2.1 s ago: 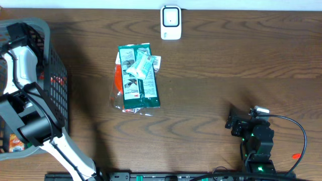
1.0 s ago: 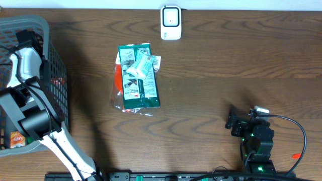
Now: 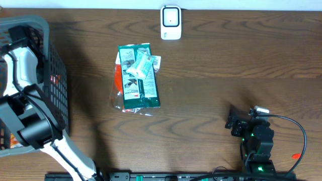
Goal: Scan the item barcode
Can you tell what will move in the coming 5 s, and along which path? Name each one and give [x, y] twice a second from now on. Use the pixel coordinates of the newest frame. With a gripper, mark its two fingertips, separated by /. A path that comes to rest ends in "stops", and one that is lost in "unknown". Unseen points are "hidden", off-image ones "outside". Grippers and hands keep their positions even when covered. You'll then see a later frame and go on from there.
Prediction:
red stick sachet: [44, 76] [41, 59] [43, 61] [40, 81] stops
robot's left gripper: [42, 75]/[43, 74] [15, 35]/[17, 31] outside [51, 12]/[59, 4] outside/[10, 40] [27, 79]/[37, 66] [33, 86]/[42, 73] [34, 87]/[43, 74] [30, 95]/[33, 80] [27, 92]/[32, 77] [29, 92]/[34, 77]

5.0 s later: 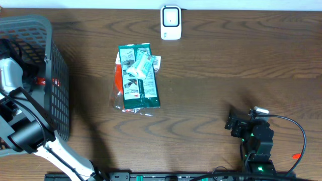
red stick sachet: [42, 81] [42, 81] [43, 81] [43, 81] [42, 77] [37, 61] [27, 38] [44, 17] [80, 20] [107, 37] [134, 55]
robot's left gripper: [29, 92]/[34, 77] [32, 93]/[37, 79] [37, 83]/[39, 77] [40, 79]/[40, 78] [41, 78]/[41, 77] [23, 58]/[23, 56] [2, 26]/[2, 25] outside outside [132, 28]/[132, 28] [142, 55]/[142, 55]

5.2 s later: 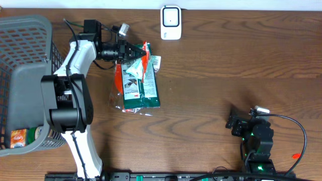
red stick sachet: [145, 61] [159, 63] [176, 68] stops
robot's left gripper: [145, 53]/[146, 53] [148, 52]/[149, 52] [147, 52]/[149, 53] [137, 17]/[146, 20] [15, 22]/[45, 5] outside/[13, 60] outside/[9, 85] [10, 113]/[18, 90] [26, 122]/[27, 102] [26, 133]/[25, 115] [37, 146]/[36, 129]

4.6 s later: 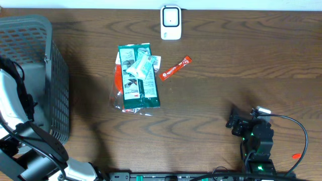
robot's left gripper: [28, 138]/[27, 119] [38, 147]/[37, 130] [40, 148]/[39, 131] [41, 150]/[39, 132] [41, 151]/[38, 131] [44, 151]/[41, 131] [47, 151]/[45, 135] [46, 149]/[44, 136] [48, 146]/[45, 132] [47, 144]/[44, 131] [46, 144]/[44, 130]

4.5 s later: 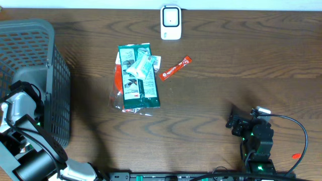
jar with green lid: hidden hidden hidden hidden hidden hidden hidden hidden [28, 18] [38, 19] [40, 17]
robot's left gripper: [47, 144]/[44, 131] [46, 144]/[44, 130] [35, 131]/[35, 116] [21, 118]/[22, 101] [4, 108]/[5, 90] outside outside/[3, 47] [11, 47]/[20, 26] [28, 32]/[46, 17] [34, 28]/[57, 19] [39, 26]/[61, 18]

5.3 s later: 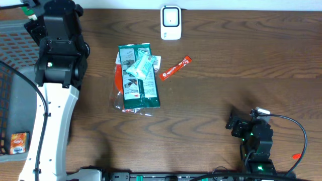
jar with green lid: [33, 15] [28, 21] [24, 28] [14, 45] [5, 56] [18, 46] [36, 35] [24, 49] [8, 87] [7, 83] [21, 55]
robot's left gripper: [32, 19]/[53, 8] [27, 12]/[50, 2] [18, 32]/[42, 20] [11, 60]/[34, 45] outside/[18, 49] [14, 50]/[36, 34] [35, 40]/[58, 29] [20, 52]/[45, 39] outside/[22, 74] outside/[14, 69] [15, 52]/[40, 40]

